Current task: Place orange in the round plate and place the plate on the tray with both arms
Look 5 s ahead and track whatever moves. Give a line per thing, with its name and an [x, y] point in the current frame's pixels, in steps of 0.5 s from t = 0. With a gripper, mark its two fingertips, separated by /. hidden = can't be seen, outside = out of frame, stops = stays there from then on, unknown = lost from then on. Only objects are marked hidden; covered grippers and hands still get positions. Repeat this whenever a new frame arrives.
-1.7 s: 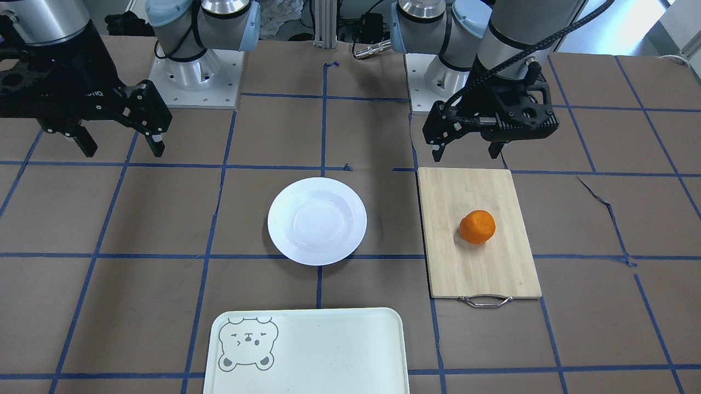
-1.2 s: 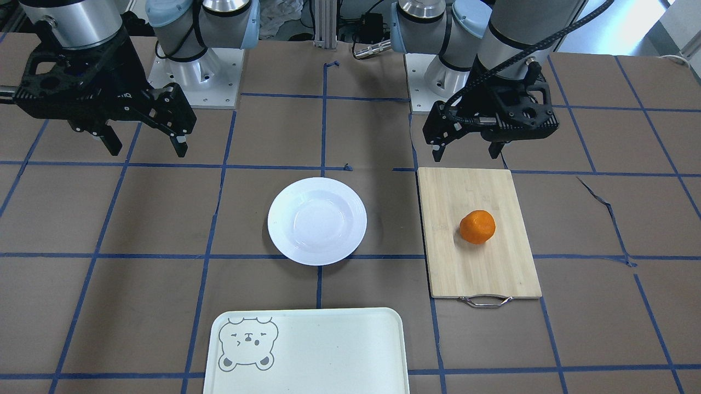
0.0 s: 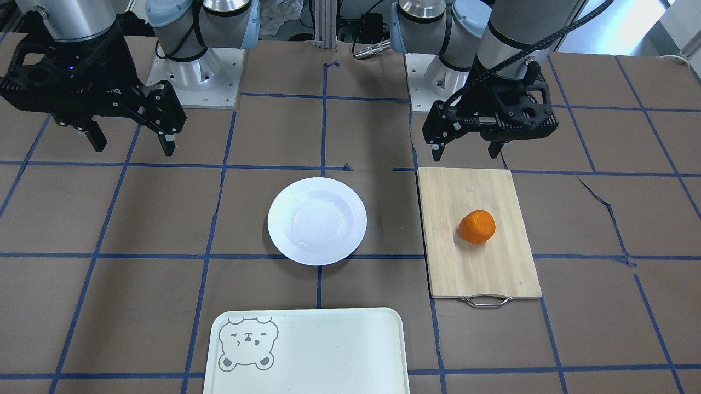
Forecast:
orange: [476, 227] [476, 227] [477, 227] [477, 228] [477, 230] [476, 235] [462, 236] [402, 227] [343, 217] [321, 214] [321, 215]
robot's left gripper: [489, 153]/[438, 157] [489, 148]/[440, 153] [488, 172]/[446, 178] [506, 204]/[467, 208] [495, 221]/[459, 223] [490, 230]/[462, 231] [477, 232]/[449, 232] [394, 216]/[366, 218] [335, 201]/[308, 207] [332, 206]/[299, 213] [342, 193]/[302, 201]
robot's right gripper: [170, 151]/[107, 147] [169, 149]/[106, 145] [170, 141]/[107, 137] [166, 139]/[102, 134] [169, 139]/[106, 135] [169, 137]/[106, 134] [168, 136]/[104, 132] [167, 135]/[103, 131] [164, 133]/[98, 129] [166, 138]/[101, 136] [192, 176]/[135, 176]

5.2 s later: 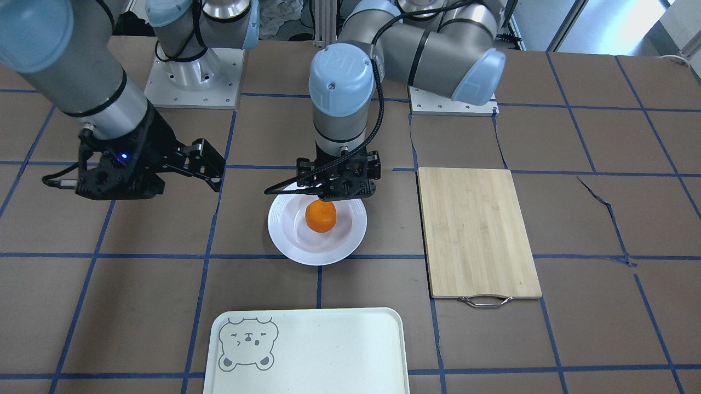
orange: [321, 216] [321, 216] [321, 216] [321, 216] [326, 217] [336, 219] [334, 238] [328, 263] [315, 313] [309, 354] [310, 373]
white round plate: [317, 221] [317, 221] [317, 221] [317, 221] [320, 221] [325, 222] [319, 246] [309, 275] [294, 325] [289, 359] [291, 373]
robot's left gripper: [361, 185]/[317, 190] [433, 165]/[380, 161] [468, 148]/[413, 145] [476, 141]/[423, 139] stops
robot's right gripper: [217, 186]/[166, 188] [259, 209]/[220, 212] [281, 223]/[249, 225] [294, 226]/[263, 226] [299, 221]/[271, 220] [303, 218]/[289, 218] [306, 218]/[303, 218] [295, 241]/[293, 241] [261, 315]/[259, 314] [258, 356]/[256, 355] [259, 366]/[248, 361]

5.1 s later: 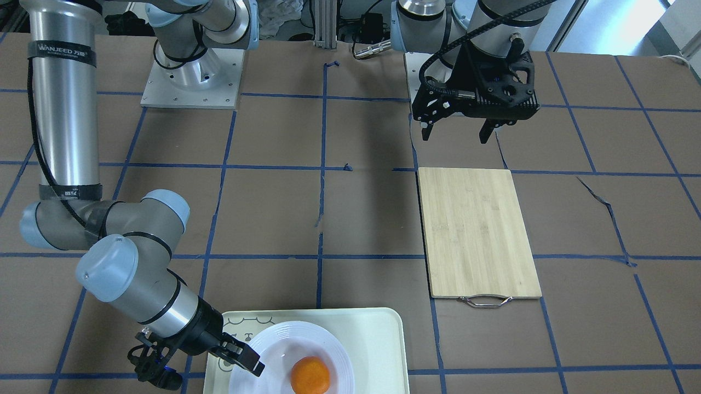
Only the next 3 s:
robot's right gripper: [259, 368]/[246, 361] [240, 373]/[203, 365] [178, 314]/[127, 310] [186, 197]/[127, 195] [185, 151]/[123, 155] [189, 164]/[128, 168] [191, 175]/[131, 179]

